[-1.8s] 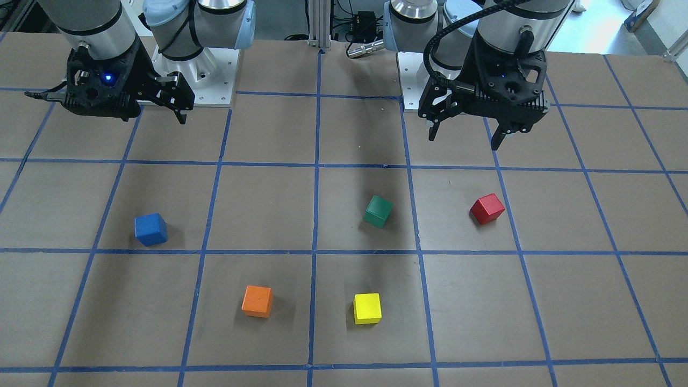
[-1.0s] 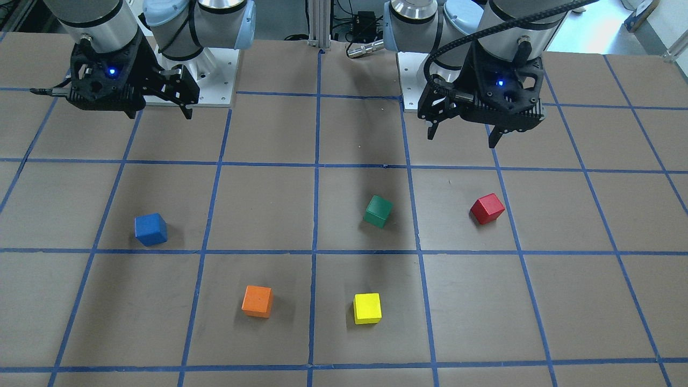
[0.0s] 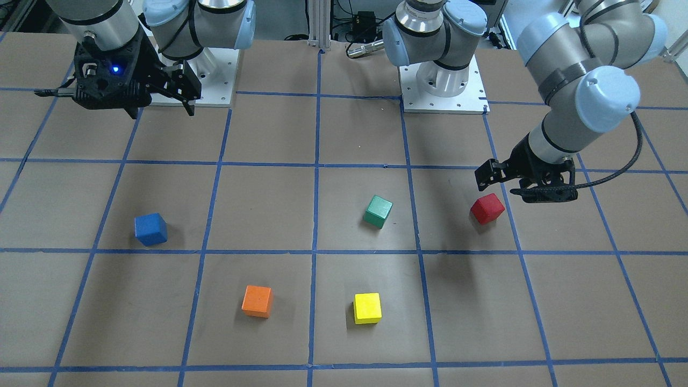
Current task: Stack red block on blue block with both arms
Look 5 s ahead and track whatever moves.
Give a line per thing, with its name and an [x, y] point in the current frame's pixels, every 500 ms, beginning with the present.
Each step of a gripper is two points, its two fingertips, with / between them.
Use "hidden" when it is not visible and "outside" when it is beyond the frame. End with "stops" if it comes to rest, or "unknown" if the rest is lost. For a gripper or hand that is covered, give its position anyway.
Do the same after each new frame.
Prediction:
red block: [487, 209] [487, 209] [487, 209] [490, 215] [453, 227] [365, 236] [332, 241] [316, 245] [310, 248] stops
robot's left gripper: [518, 185]/[480, 187] [502, 199]/[469, 202] [499, 207]/[473, 209] [500, 213]/[479, 213] [450, 231]/[426, 227] [368, 241]/[343, 236] [322, 245]/[299, 242] [335, 248]/[299, 244] [371, 246]/[327, 243] [467, 205]/[415, 194] [502, 145]/[446, 134]
robot's right gripper: [191, 113]/[140, 116] [190, 113]/[138, 117] [190, 114]/[138, 117] [190, 116]/[139, 116] [189, 117]/[138, 115] [188, 118]/[138, 114] [188, 119]/[138, 115] [190, 119]/[140, 114] [190, 122]/[141, 117] [193, 147]/[147, 139] [201, 181]/[154, 173]

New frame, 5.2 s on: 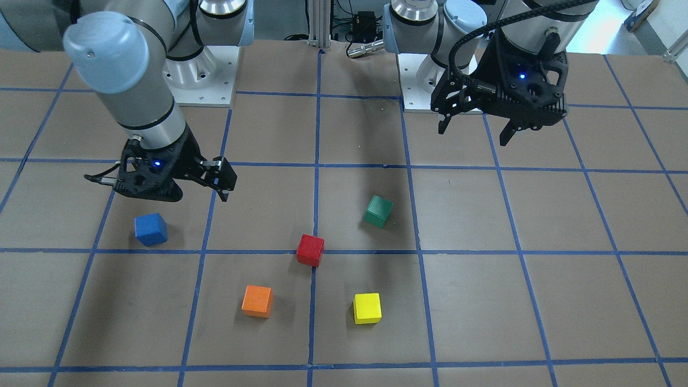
red block: [311, 250] [311, 250] [311, 250] [311, 250] [311, 250] [311, 251] [312, 251] [287, 242] [251, 229] [216, 219] [182, 220]
robot's right gripper: [222, 196]/[176, 191] [256, 209]/[211, 204] [267, 226]/[224, 219] [297, 234]/[257, 226] [315, 245]/[276, 237] [327, 253]/[289, 246] [325, 253]/[298, 248] [324, 251]/[302, 246] [282, 239]/[257, 233] [213, 215]/[186, 210] [183, 209]/[155, 208]

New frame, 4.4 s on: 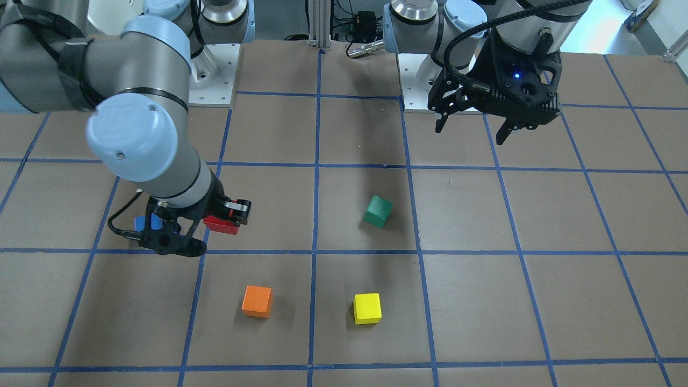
red block: [222, 218] [189, 220] [156, 221] [131, 223] [133, 223] [134, 222] [137, 221] [140, 219] stops
robot's right gripper: [224, 217]/[196, 212] [191, 210]/[163, 208] [160, 215]/[133, 217] [147, 220]/[121, 223] [148, 223]/[122, 226] [151, 220]/[125, 223] [154, 218]/[129, 221] [156, 217]/[129, 220] [153, 218]/[113, 222] [139, 211]/[90, 215] [148, 192]/[92, 191]

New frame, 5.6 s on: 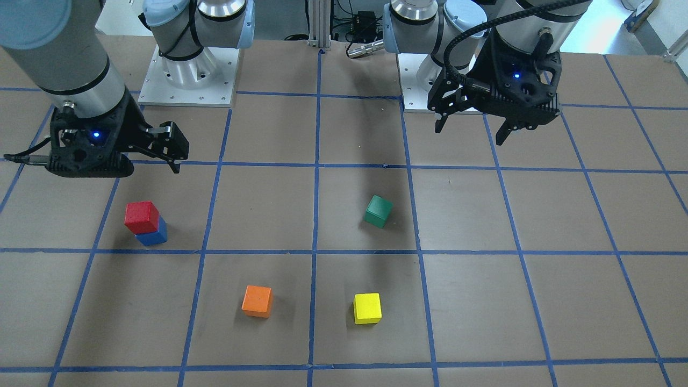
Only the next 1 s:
robot's right gripper: [182, 167]/[125, 168] [194, 161]/[138, 163] [195, 158]/[141, 160]

